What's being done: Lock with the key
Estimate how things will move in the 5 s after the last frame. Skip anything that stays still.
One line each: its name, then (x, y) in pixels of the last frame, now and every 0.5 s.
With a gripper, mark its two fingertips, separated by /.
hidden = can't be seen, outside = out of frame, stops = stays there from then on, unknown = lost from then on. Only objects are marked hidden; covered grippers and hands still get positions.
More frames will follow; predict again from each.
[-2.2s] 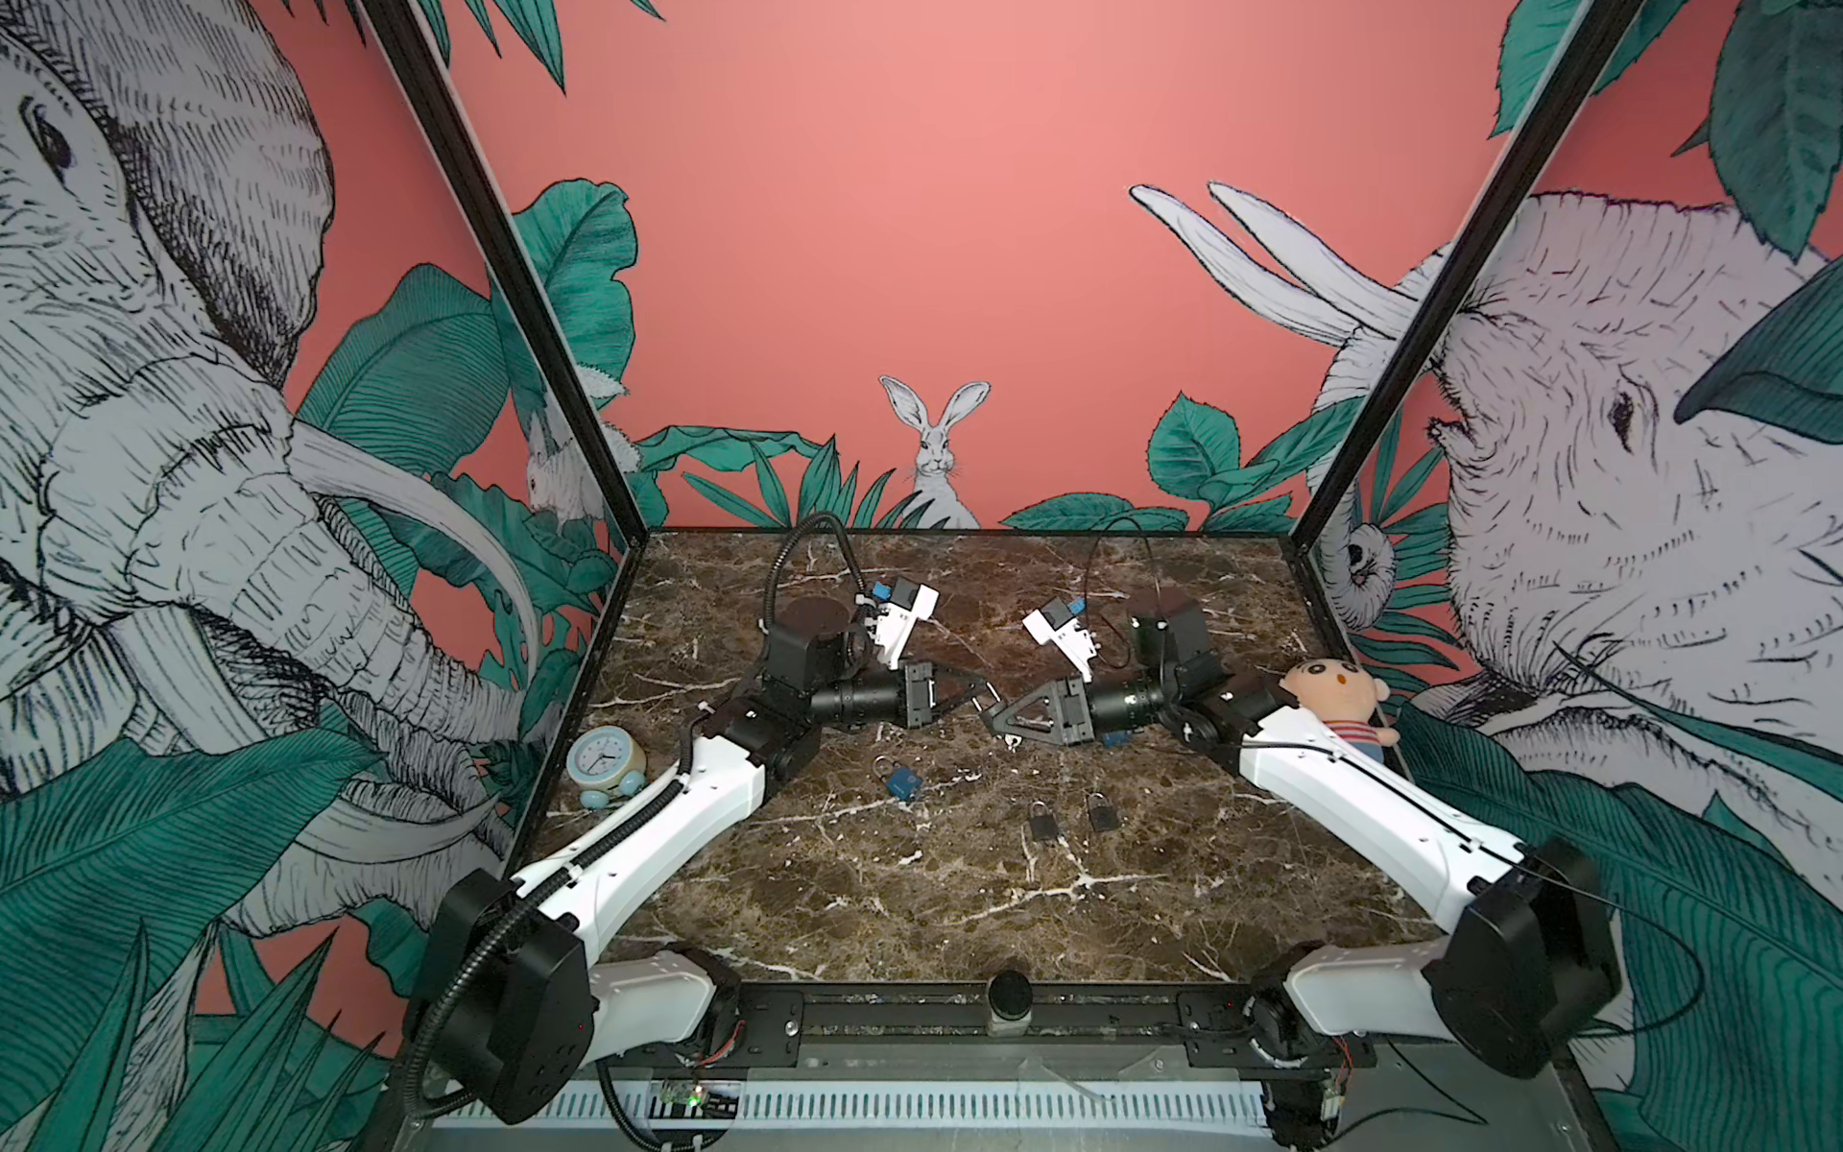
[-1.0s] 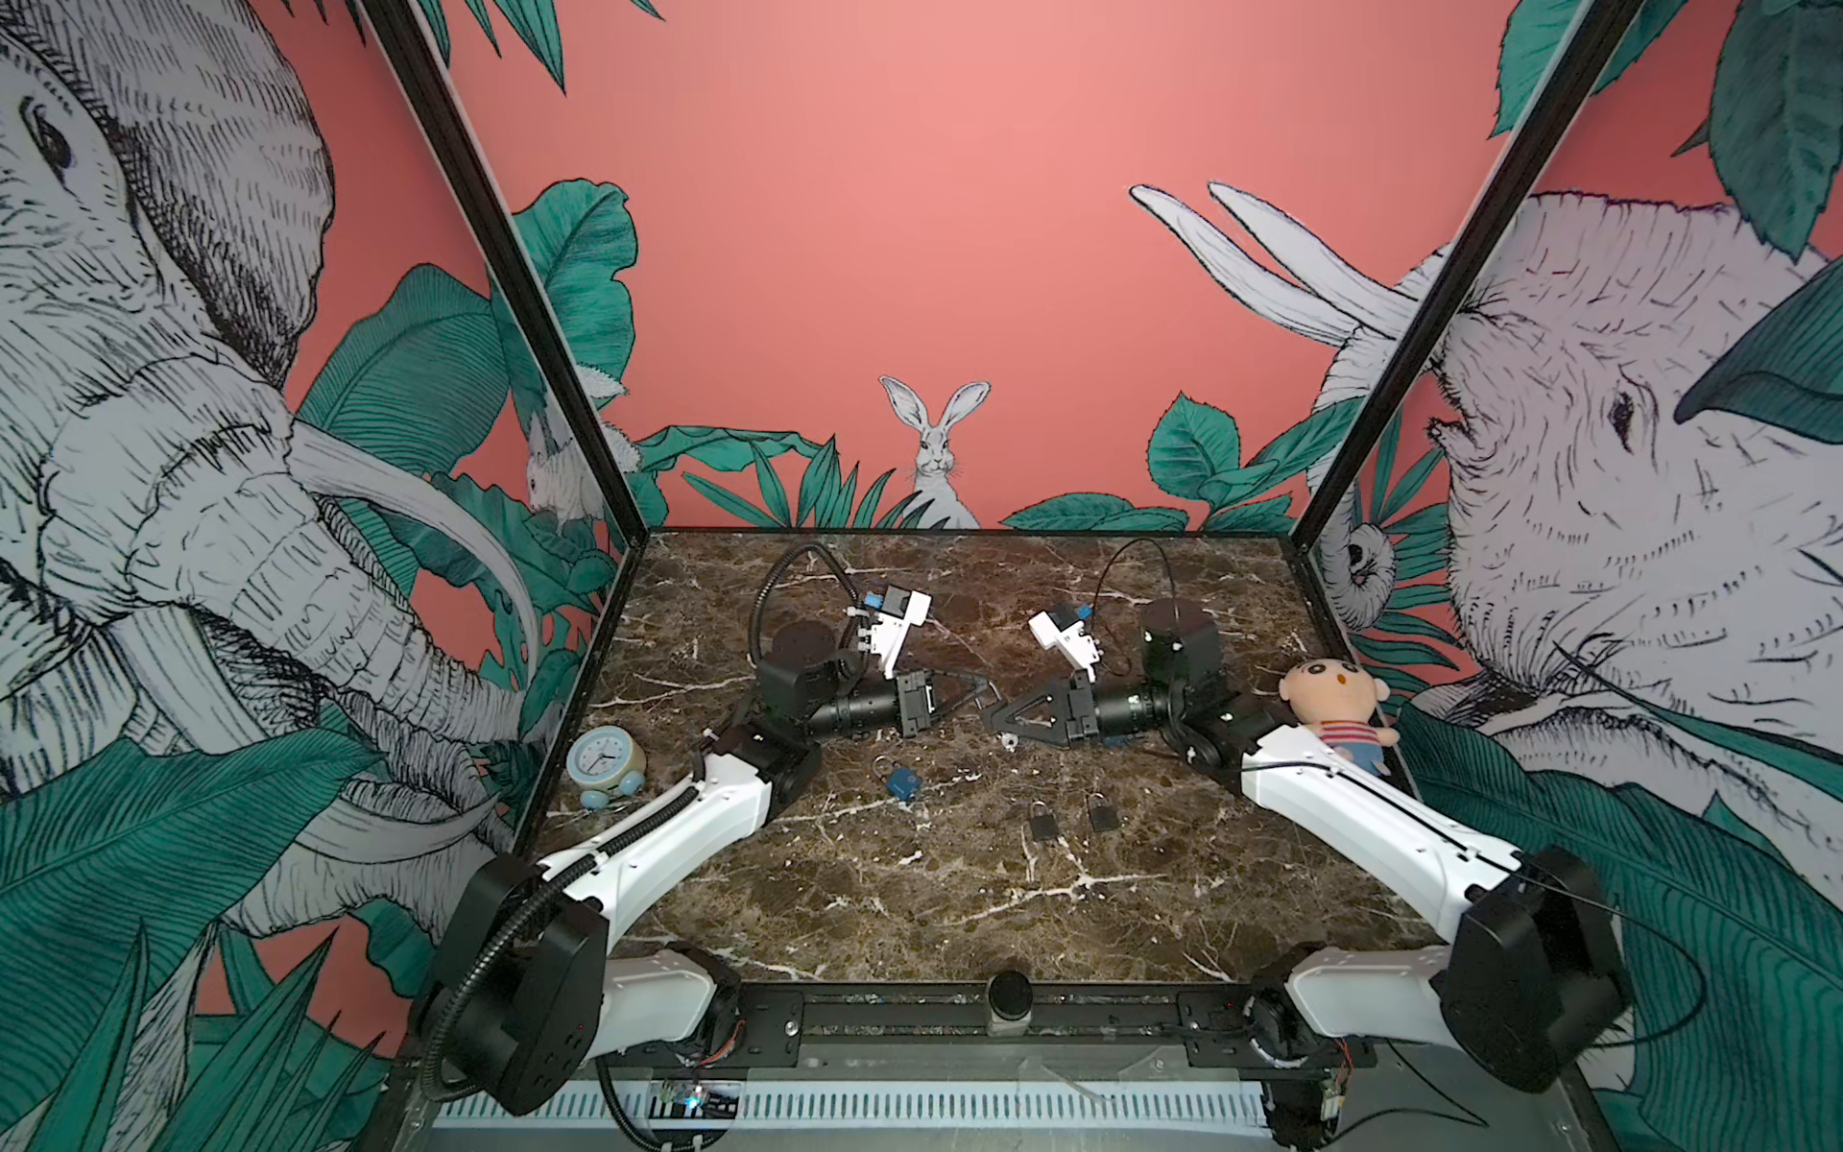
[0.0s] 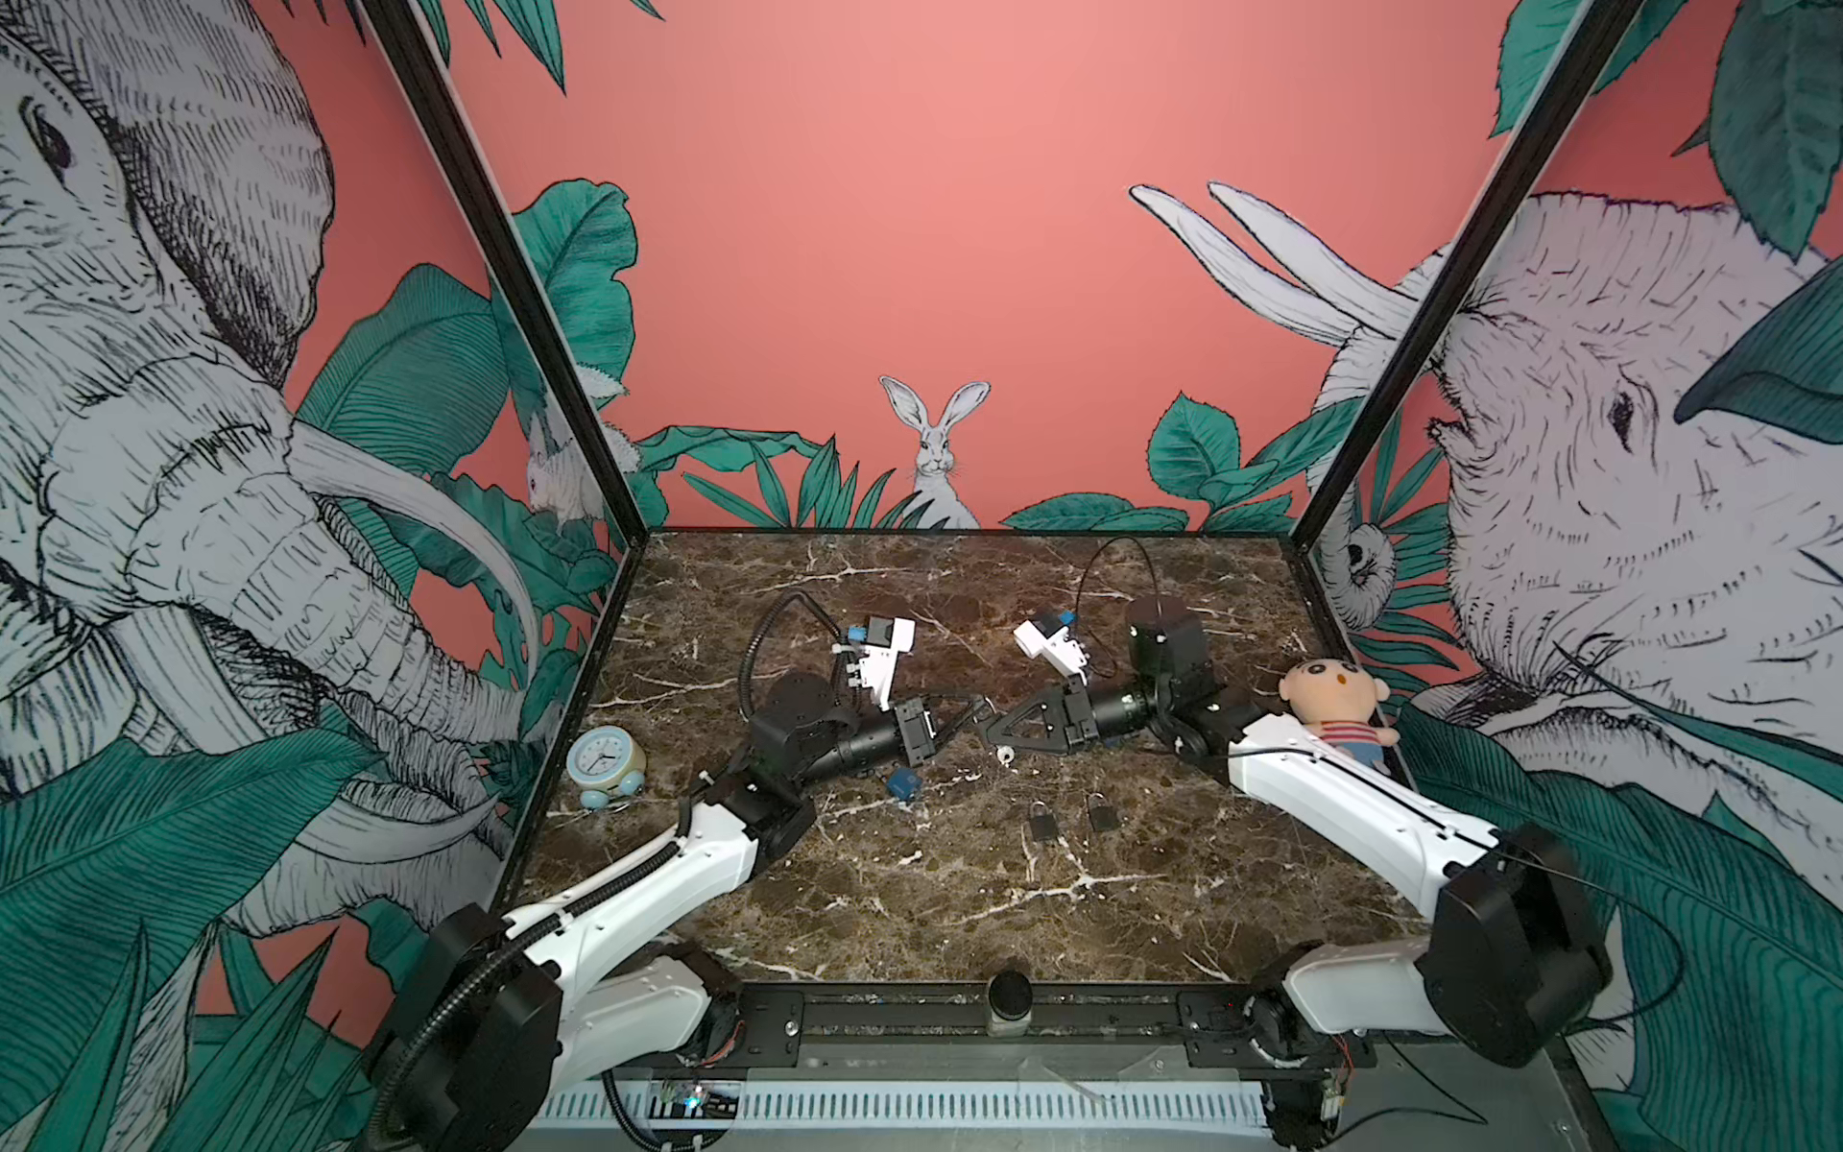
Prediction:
silver key of black padlock: (1002, 749) (1008, 755) (1017, 760) (1021, 763) (1006, 738) (1002, 726) (1002, 718) stops
robot's right gripper: (990, 735)/(991, 736) (993, 740)/(993, 741) (1000, 747)/(1001, 748) (1004, 747)/(1005, 749) (997, 730)/(997, 731) (998, 718)/(998, 718) (997, 712)/(997, 712) (996, 706)/(996, 706) (995, 704)/(995, 705) (995, 701)/(995, 701) (1002, 688)/(1000, 690)

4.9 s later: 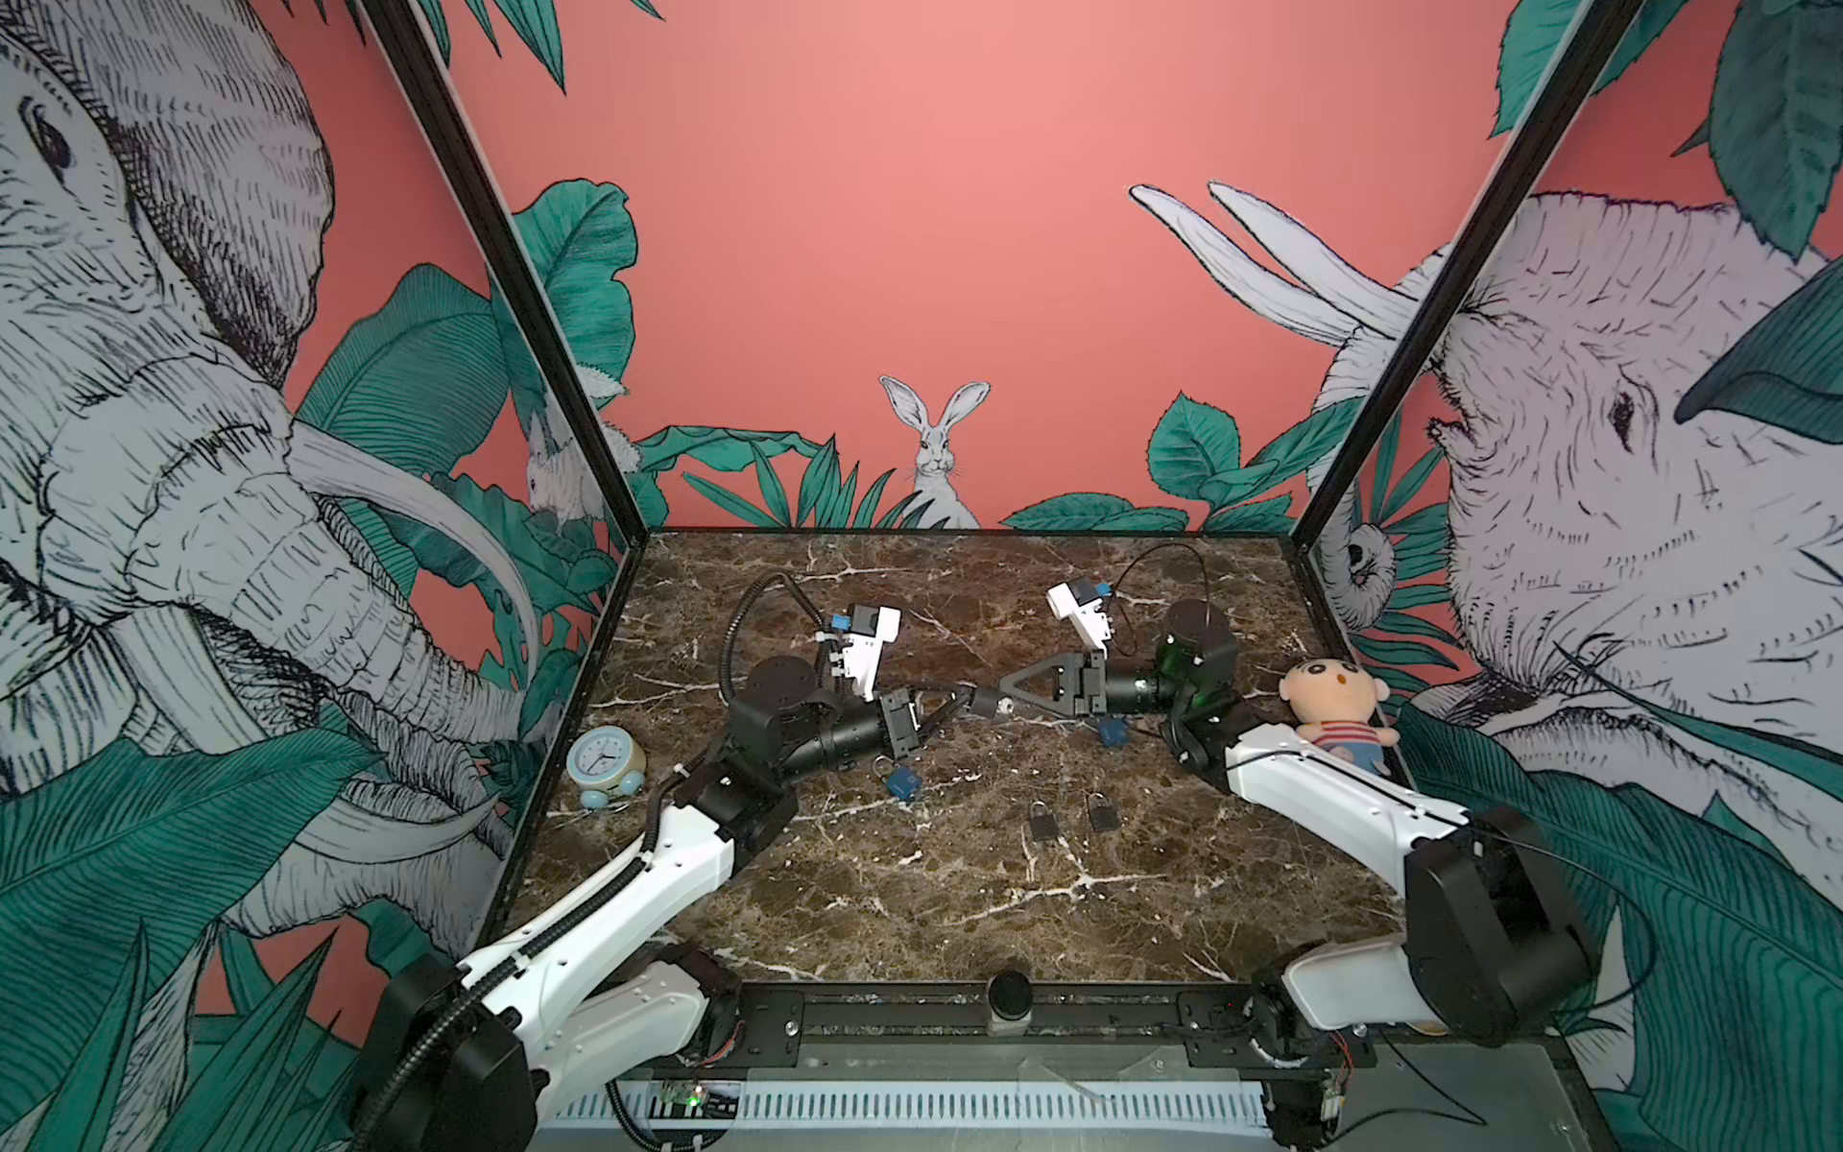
black padlock: (979, 700) (974, 697) (973, 694) (943, 672) (939, 666) (986, 678) (1023, 695) (1037, 720) (1037, 735) stops
silver key of black padlock: (1005, 708) (1002, 706) (1000, 703) (989, 695) (1013, 694) (1079, 689) hidden hidden hidden hidden hidden
robot's left gripper: (966, 693)/(967, 693) (960, 688)/(961, 688) (957, 685)/(958, 685) (934, 669)/(935, 669) (919, 661)/(920, 660) (971, 668)/(973, 667) (1019, 682)/(1021, 682) (1035, 708)/(1036, 708) (1036, 725)/(1038, 725) (1034, 722)/(1043, 720) (1006, 709)/(1016, 706)
robot's right gripper: (1002, 689)/(1000, 692) (1001, 696)/(1000, 698) (995, 711)/(995, 712) (995, 712)/(995, 712) (1019, 709)/(1019, 709) (1086, 688)/(1086, 688) (1108, 697)/(1108, 697) (1108, 722)/(1108, 722) stops

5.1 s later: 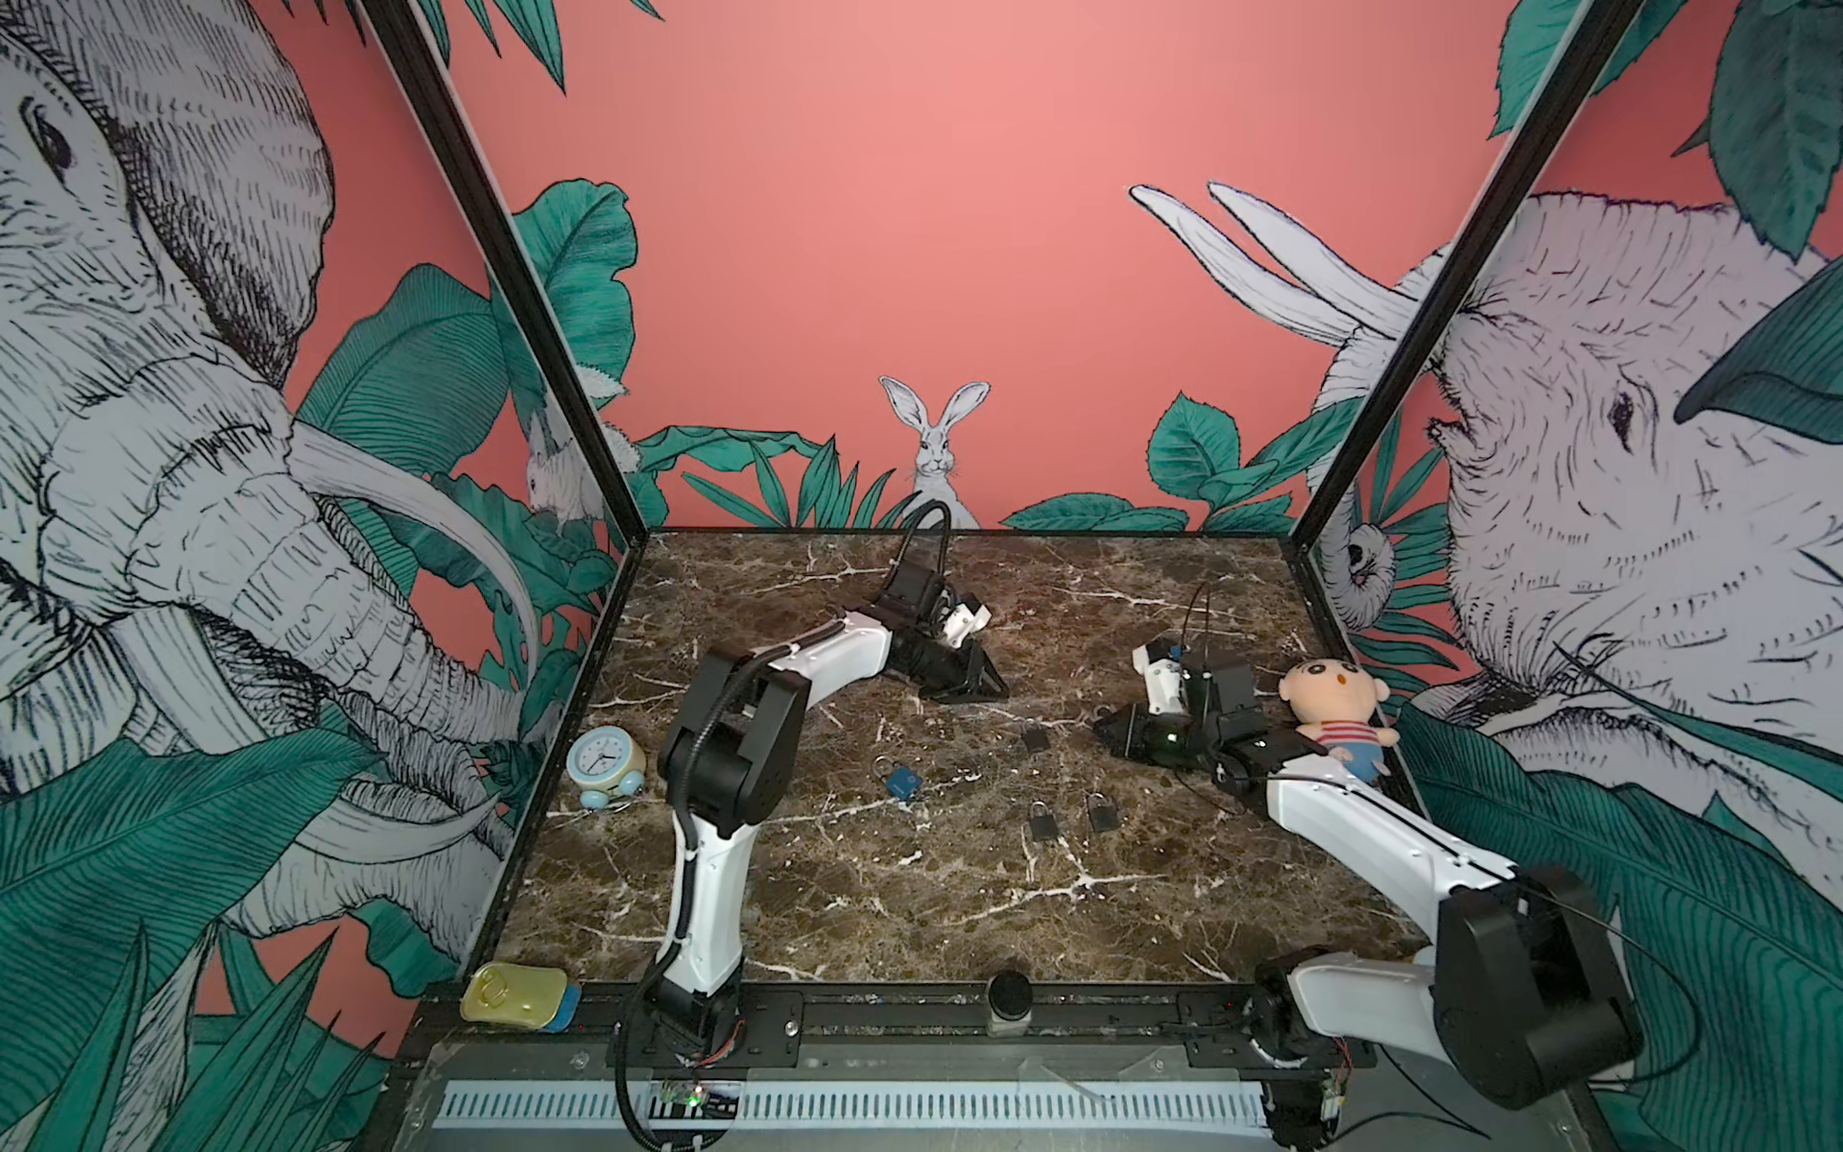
robot's left gripper: (1000, 698)/(1010, 695) (959, 683)/(970, 679) (949, 678)/(960, 674) (949, 675)/(960, 671) (923, 677)/(934, 673) (831, 690)/(843, 683) (795, 710)/(809, 698) stops
robot's right gripper: (1094, 728)/(1094, 728) (1062, 723)/(1062, 723) (1055, 721)/(1055, 721) (1048, 723)/(1055, 726) (1034, 724)/(1043, 725) (956, 748)/(971, 737) (902, 785)/(926, 762) (887, 796)/(910, 773) stops

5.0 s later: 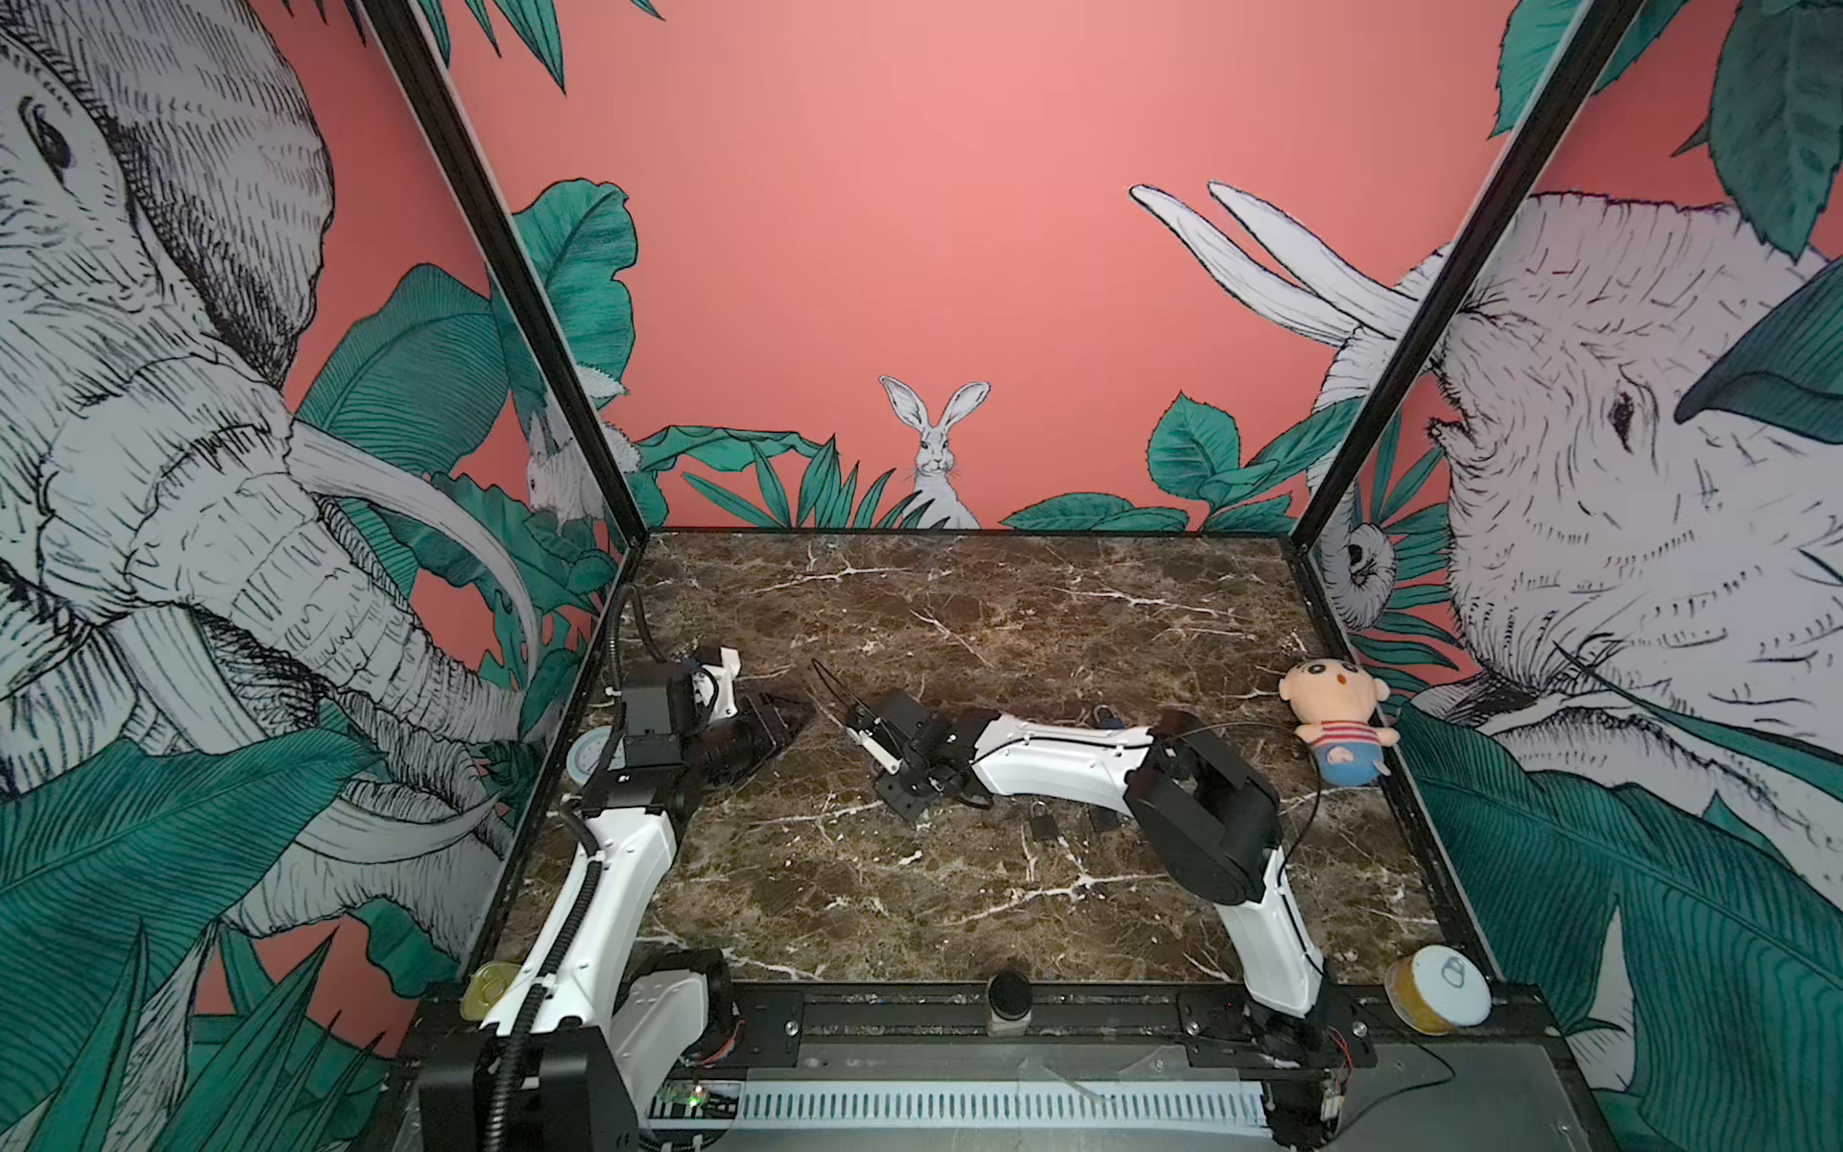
blue padlock: hidden hidden hidden hidden hidden hidden hidden (901, 723) (933, 703) (940, 698) (946, 694)
silver key of blue padlock: hidden hidden hidden hidden hidden hidden hidden (921, 746) (956, 723) hidden hidden
robot's left gripper: (798, 722)/(811, 709) (815, 737)/(828, 726) (851, 730)/(865, 721) (862, 733)/(875, 723) (886, 734)/(896, 727) (890, 731)/(896, 727) (897, 726)/(898, 725) (881, 698)/(883, 697) (910, 680)/(912, 679) (927, 670)/(929, 668) (931, 668)/(932, 667)
robot's right gripper: (890, 791)/(904, 776) (896, 782)/(910, 766) (900, 772)/(916, 757) (898, 769)/(914, 755) (900, 764)/(916, 750) (900, 763)/(916, 749) (904, 765)/(919, 752) (954, 716)/(977, 706) (963, 728)/(984, 713) (950, 704)/(966, 690) (948, 708)/(959, 698)

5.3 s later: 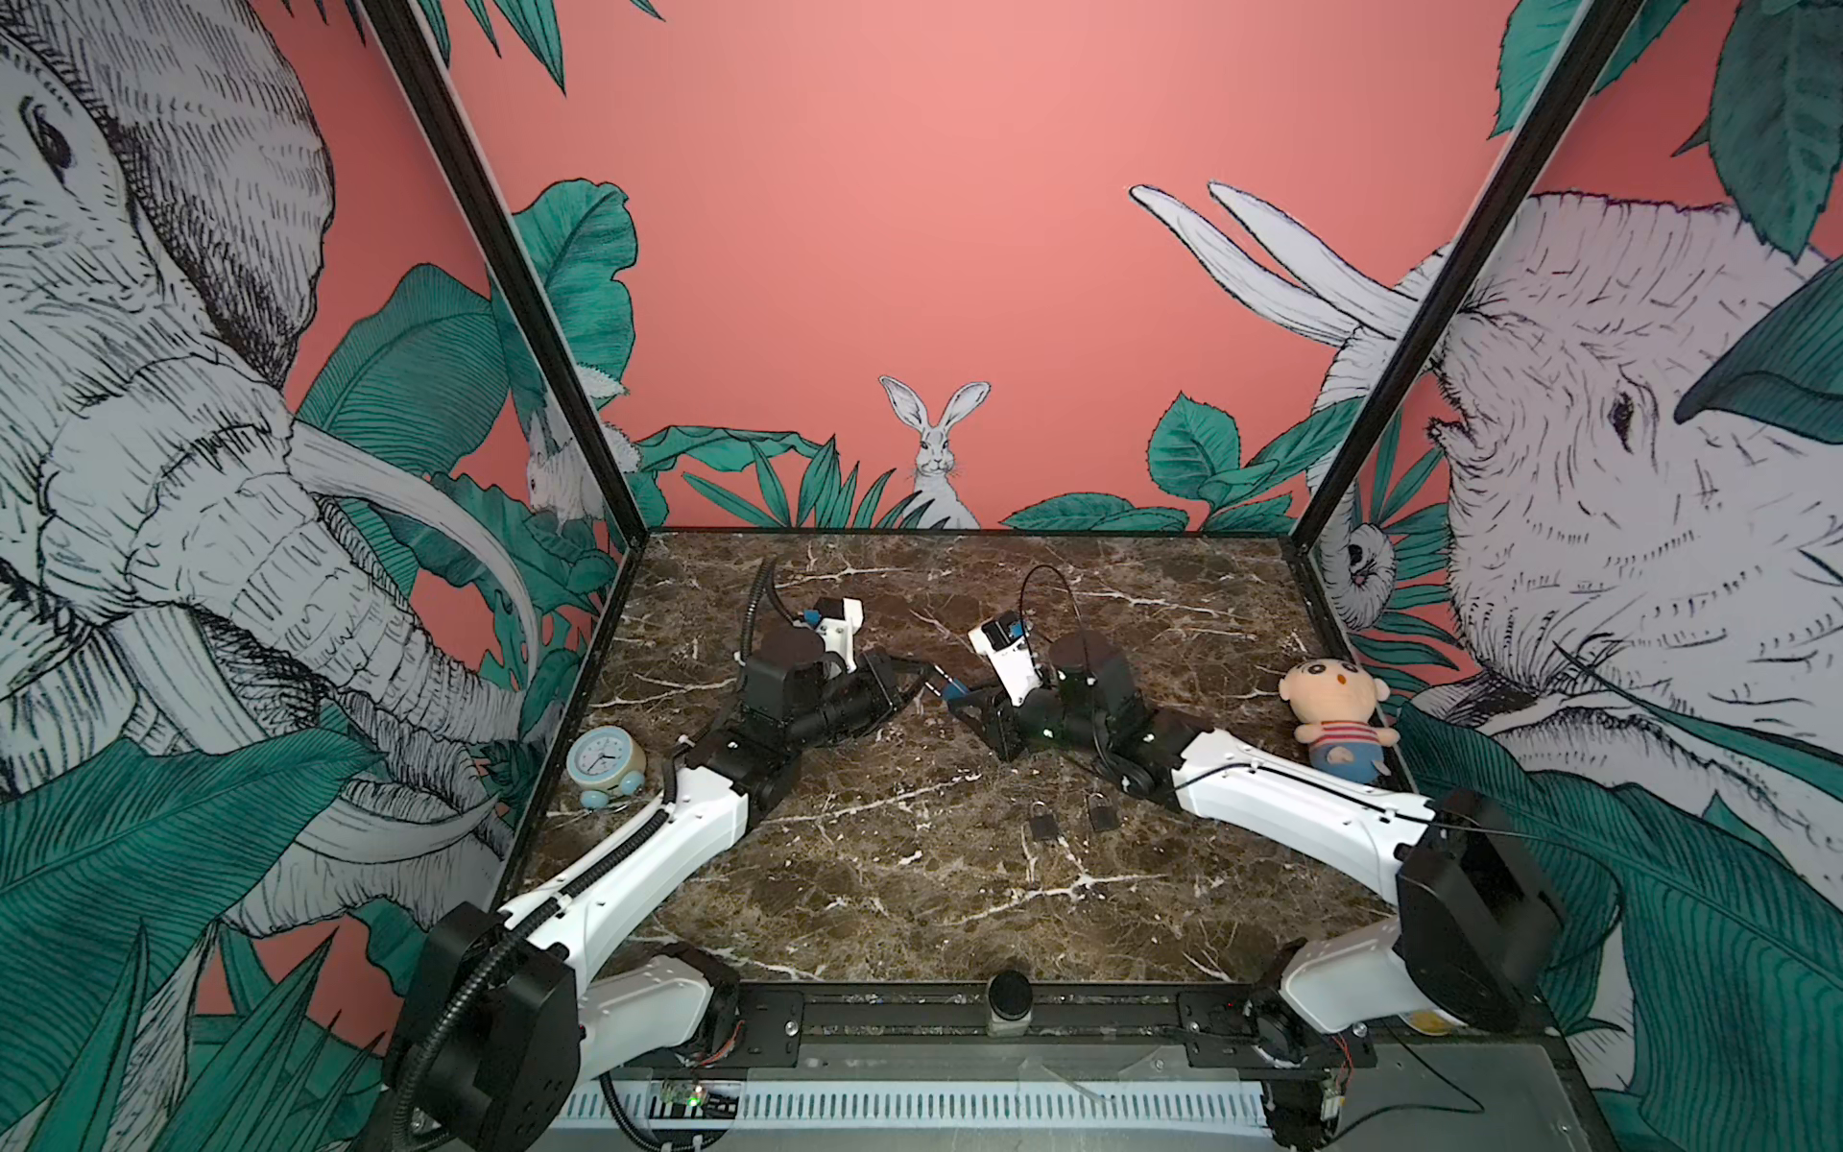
blue padlock: (950, 691) (950, 694) (952, 698) (964, 705) (975, 712) stops
robot's right gripper: (947, 708)/(957, 700) (946, 704)/(953, 698) (946, 708)/(951, 705) (972, 710)/(977, 708) (984, 723)/(986, 722) stops

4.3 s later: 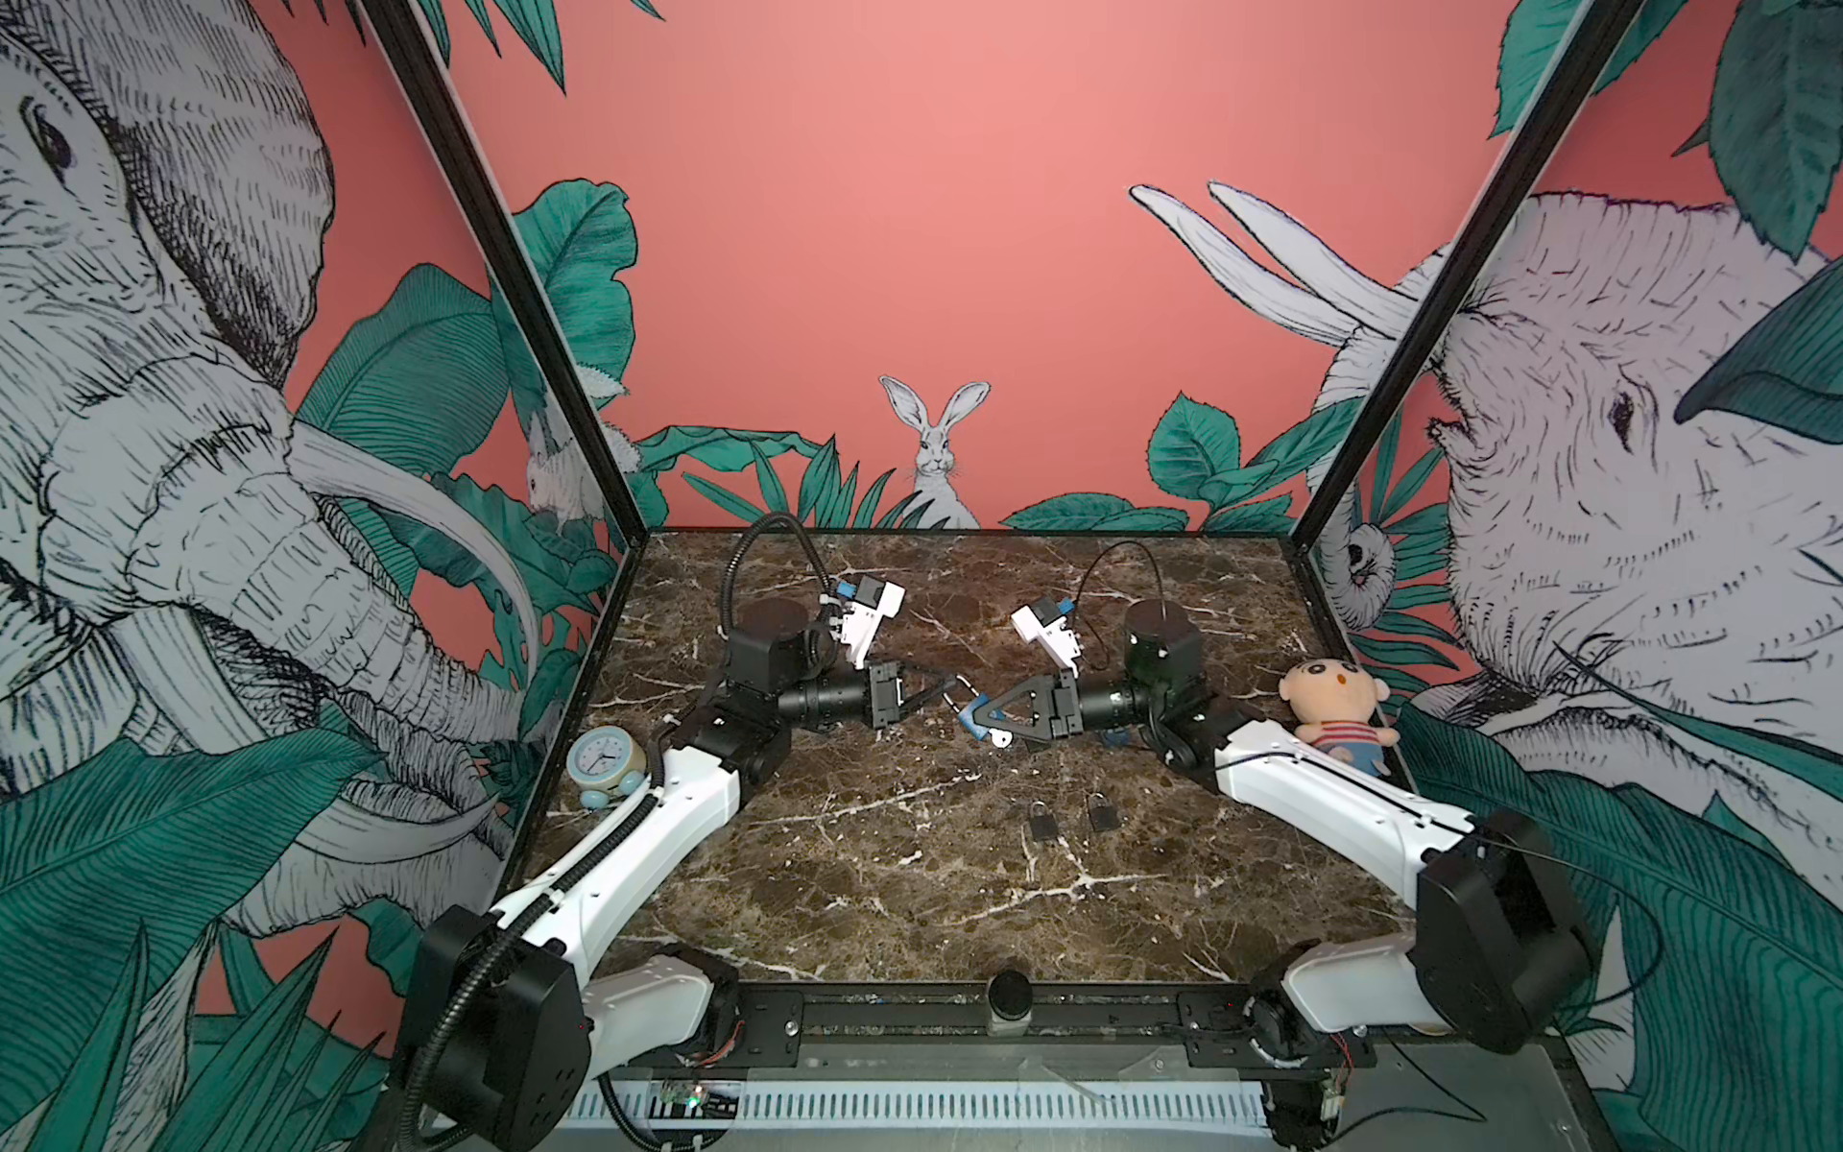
blue padlock: (976, 711) (976, 714) (975, 717) (974, 721) (972, 722) (968, 720) (964, 716) (954, 711) (941, 704) stops
silver key of blue padlock: (999, 737) (999, 740) (998, 742) (997, 744) (995, 745) (991, 743) (987, 741) (977, 736) (963, 727) stops

